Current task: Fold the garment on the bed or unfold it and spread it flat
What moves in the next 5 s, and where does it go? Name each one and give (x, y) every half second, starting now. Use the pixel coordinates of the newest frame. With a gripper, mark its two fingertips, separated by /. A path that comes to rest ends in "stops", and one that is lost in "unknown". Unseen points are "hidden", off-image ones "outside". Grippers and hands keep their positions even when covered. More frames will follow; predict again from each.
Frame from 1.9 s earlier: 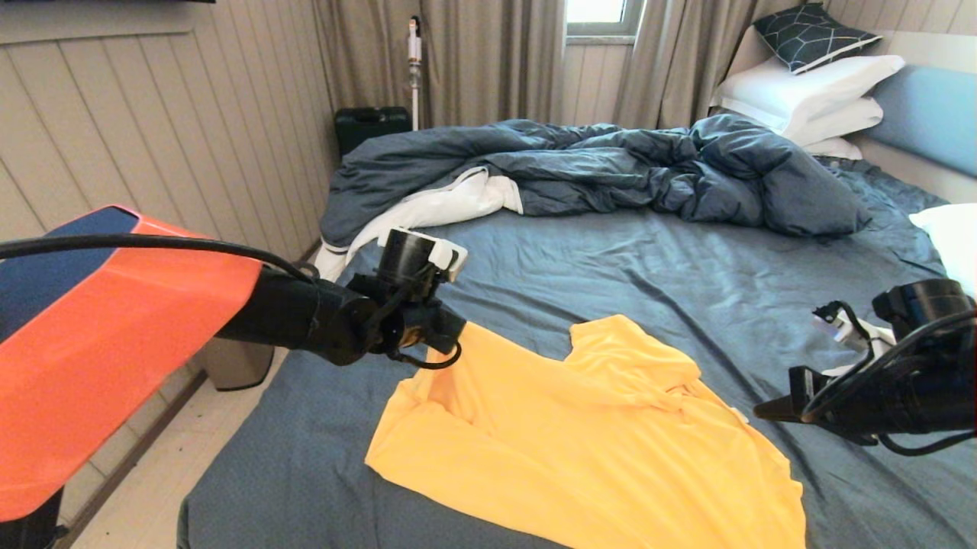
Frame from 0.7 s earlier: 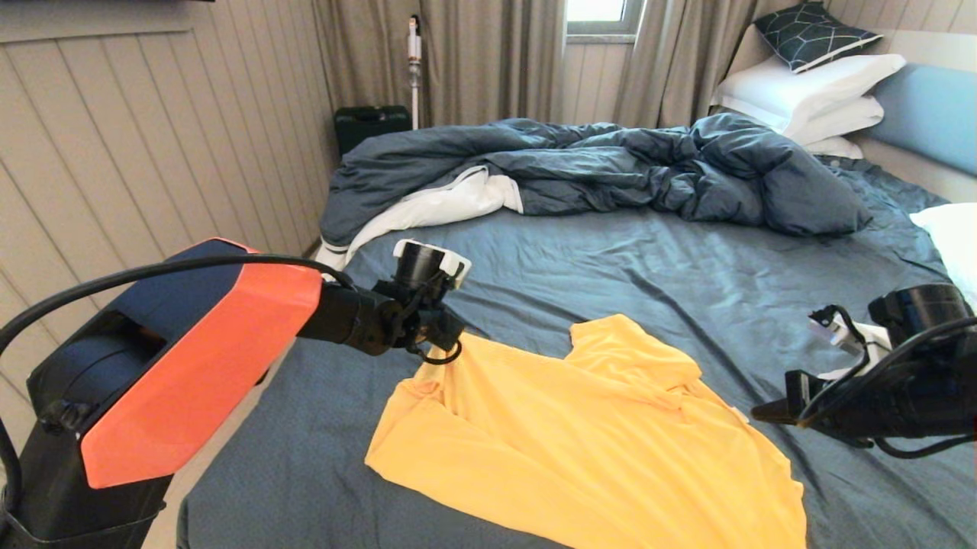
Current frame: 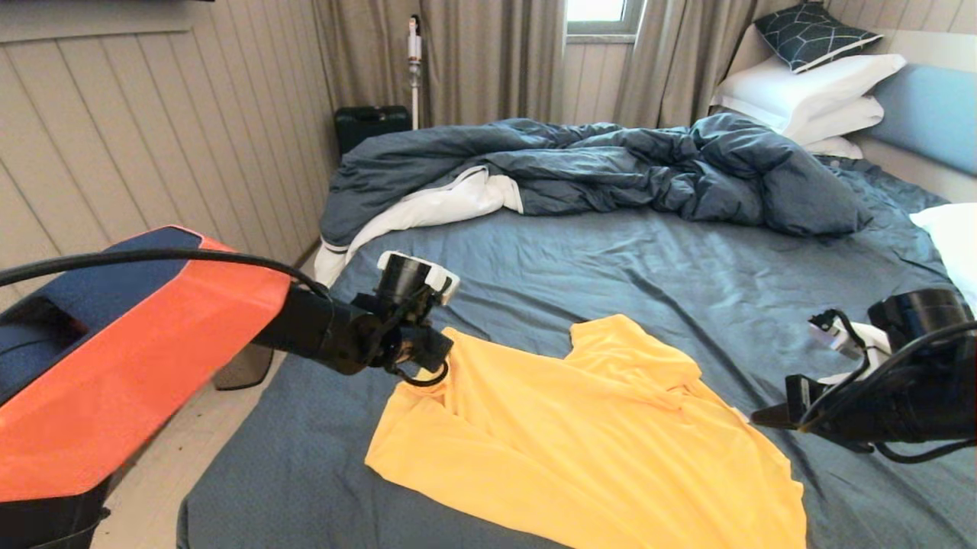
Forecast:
robot's left gripper: (411, 325)/(444, 346) (453, 364)/(454, 364) (458, 392)/(459, 393) (413, 342)/(414, 343) (387, 320)/(388, 320) (427, 352)/(429, 353) (442, 384)/(443, 385) (429, 382)/(430, 383) (406, 348)/(407, 348) (375, 322)/(376, 322) (376, 325)/(377, 326)

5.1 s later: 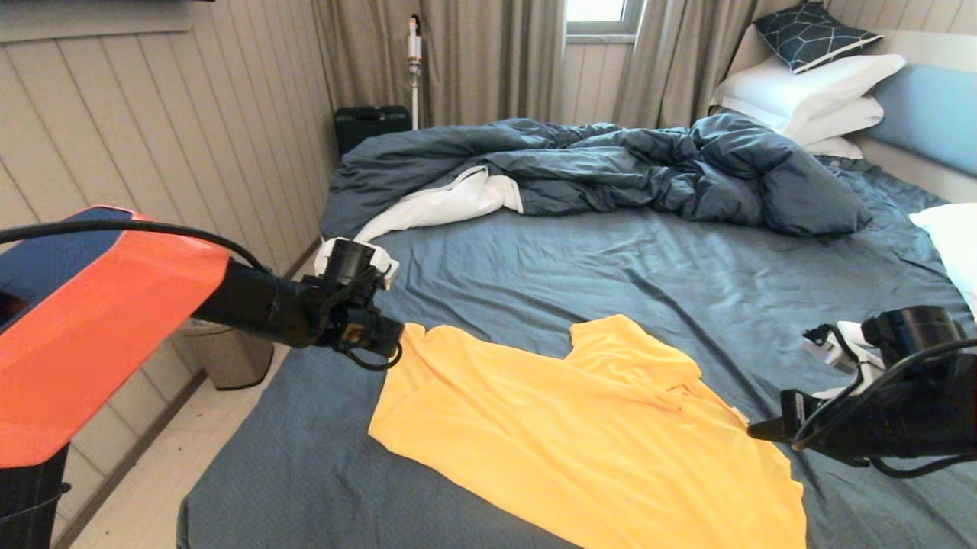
yellow T-shirt: (601, 439) (601, 439) (601, 439) (601, 439) (601, 439) (601, 439) (598, 440) (586, 446) (571, 456) (565, 461) (563, 461)
robot's left gripper: (380, 331)/(381, 332) (415, 378)/(417, 378) (411, 380)/(450, 388) (411, 389)/(464, 403) (418, 395)/(461, 406) (435, 406)/(436, 406) (420, 410)/(421, 410) (376, 487)/(378, 488) (382, 544)/(383, 545) outside outside

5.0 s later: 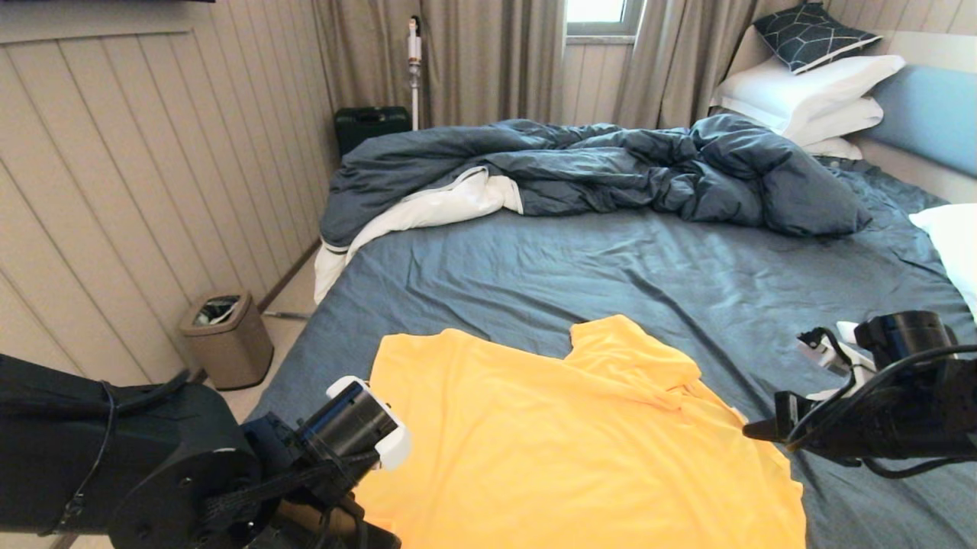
robot's left gripper: outside (329, 530)/outside (259, 470)/(309, 480) (245, 354)/(247, 354) (278, 307)/(279, 307) (321, 333)/(327, 332) (328, 345)/(369, 341) (335, 354)/(386, 350) (340, 364)/(396, 360) (351, 363)/(407, 358) (354, 362)/(410, 358)
robot's right gripper: (743, 433)/(745, 434) (744, 433)/(745, 434) (746, 430)/(748, 431) (766, 367)/(768, 368) (735, 310)/(737, 310) (694, 313)/(704, 316) (648, 321)/(685, 331) (631, 329)/(676, 340) (619, 330)/(668, 340) (613, 332)/(663, 342) (616, 335)/(657, 343)

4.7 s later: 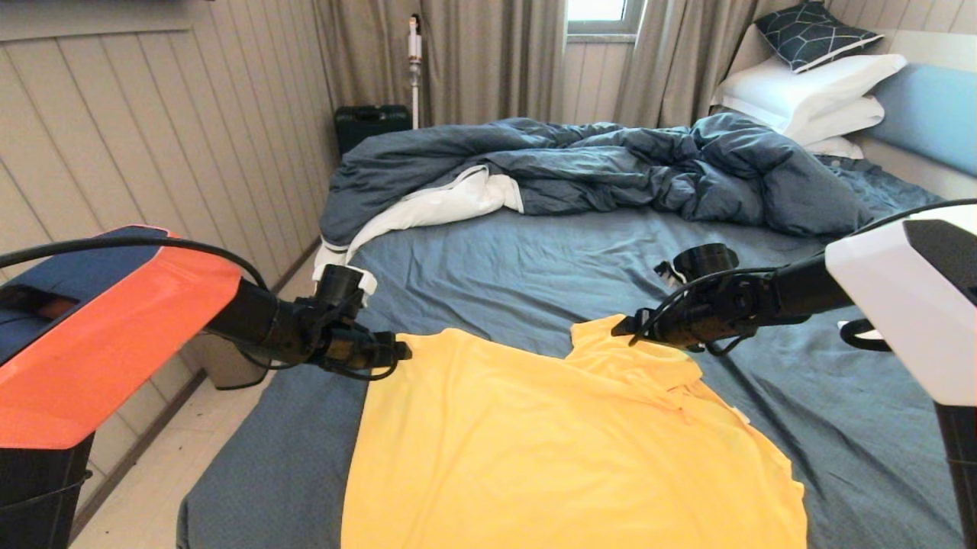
yellow T-shirt: (563, 461) (562, 457) (561, 454) (559, 450) (543, 432) (533, 423) stops
robot's left gripper: (353, 360)/(409, 356) (360, 363)/(405, 360) (382, 356)/(384, 356) (378, 326)/(379, 326) (360, 309)/(361, 309) (346, 304)/(348, 304) (339, 311)/(340, 311) (330, 314)/(348, 311) (314, 312)/(354, 305) (297, 335)/(348, 326) (280, 395)/(303, 390)
robot's right gripper: (613, 333)/(663, 343) (620, 336)/(650, 342) (637, 336)/(638, 336) (651, 313)/(652, 313) (650, 286)/(652, 286) (644, 280)/(645, 280) (643, 288)/(645, 288) (629, 286)/(660, 291) (627, 283)/(671, 290) (635, 299)/(686, 308) (704, 367)/(716, 369)

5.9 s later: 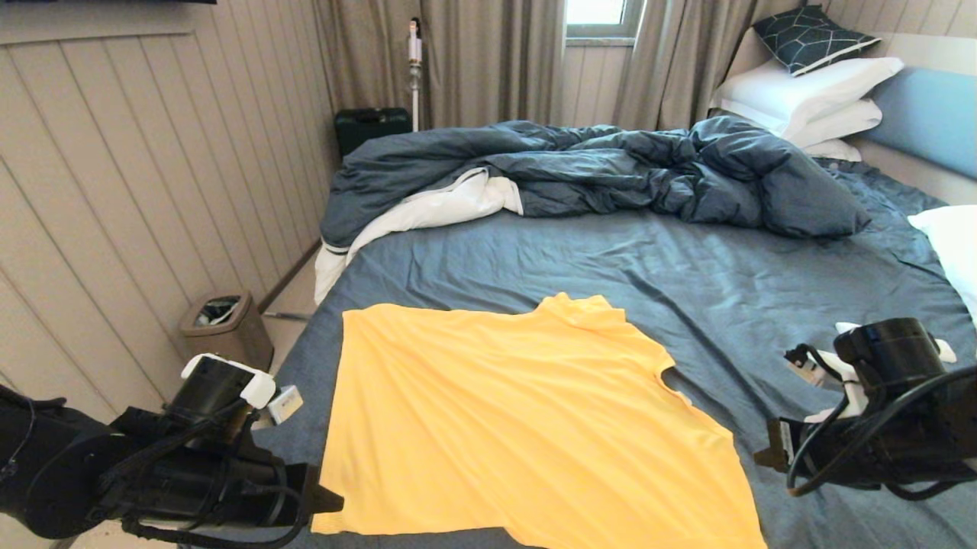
robot's left gripper: (302, 506)/(338, 503) (293, 488)/(350, 480) (308, 490)/(367, 483) (329, 488)/(370, 485) (353, 487)/(355, 487) (332, 506)/(333, 505) (328, 496)/(329, 496) (331, 488)/(332, 488) (330, 486)/(331, 486) (327, 486)/(328, 486) (307, 500)/(309, 500)
robot's right gripper: (757, 460)/(760, 460) (782, 439)/(784, 440) (782, 424)/(785, 425) (781, 420)/(784, 421) (781, 425)/(783, 426) (778, 460)/(780, 461) (734, 481)/(777, 489) (702, 466)/(762, 477) (699, 473)/(751, 482) (726, 479)/(728, 479) (752, 466)/(754, 466)

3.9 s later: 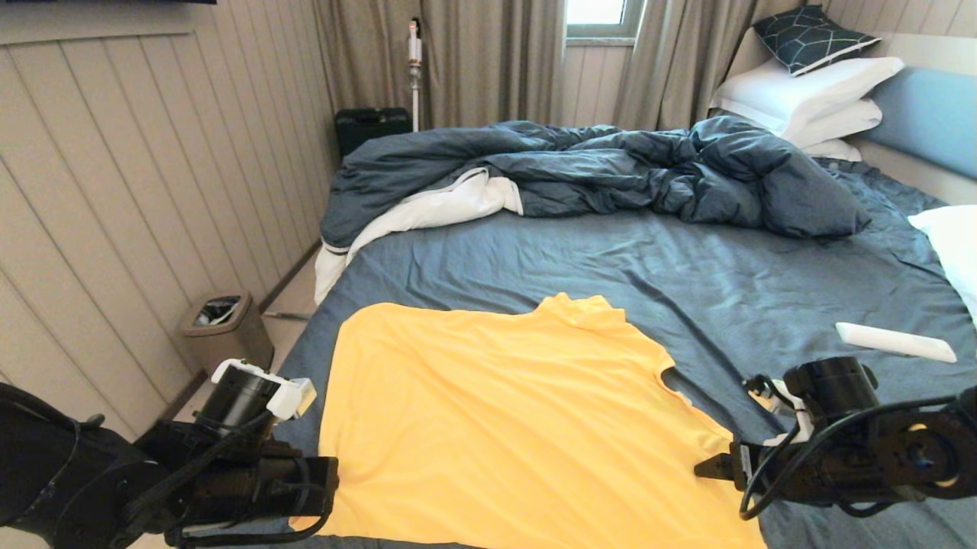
robot's left gripper: (330, 486)/(332, 485) (327, 487)/(329, 487) (310, 498)/(312, 498) (303, 514)/(305, 514) (295, 529)/(297, 529) (287, 520)/(313, 521) (250, 503)/(311, 501) (187, 485)/(200, 484) outside outside outside
robot's right gripper: (696, 473)/(755, 483) (725, 479)/(727, 480) (749, 465)/(751, 465) (758, 481)/(760, 481) (767, 493)/(769, 493) (751, 487)/(788, 494) (753, 461)/(817, 474) (845, 445)/(850, 446) outside outside outside

